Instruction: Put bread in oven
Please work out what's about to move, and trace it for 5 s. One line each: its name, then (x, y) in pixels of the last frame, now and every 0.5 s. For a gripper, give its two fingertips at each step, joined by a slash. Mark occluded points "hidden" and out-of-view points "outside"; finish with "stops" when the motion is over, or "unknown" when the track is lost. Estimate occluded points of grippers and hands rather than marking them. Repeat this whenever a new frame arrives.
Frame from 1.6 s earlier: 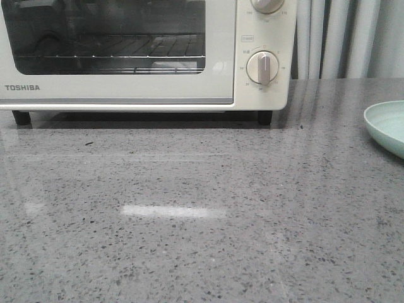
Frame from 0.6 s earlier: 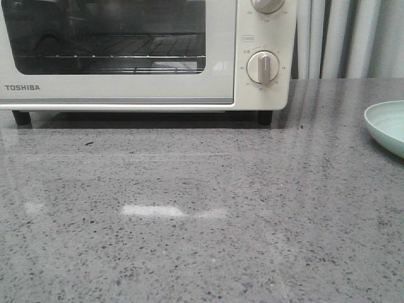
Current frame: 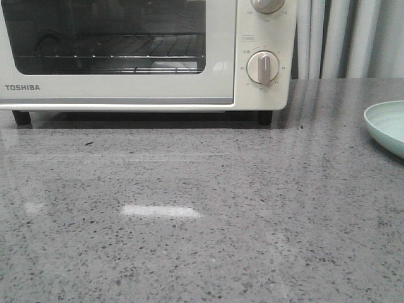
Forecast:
oven door with glass window: (114, 43) (114, 43) (114, 43) (114, 43) (114, 43) (114, 43) (114, 43) (114, 43) (113, 44) (112, 54) (111, 84)

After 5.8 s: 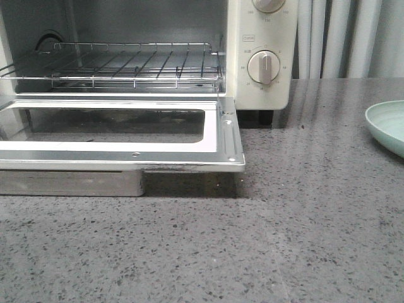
golden croissant: hidden hidden (400, 69) hidden (243, 14) (185, 9) (131, 15) (151, 35) (155, 46) stops
black gripper: outside outside outside outside outside outside outside (150, 32)/(131, 30) (126, 40)/(117, 34) outside outside

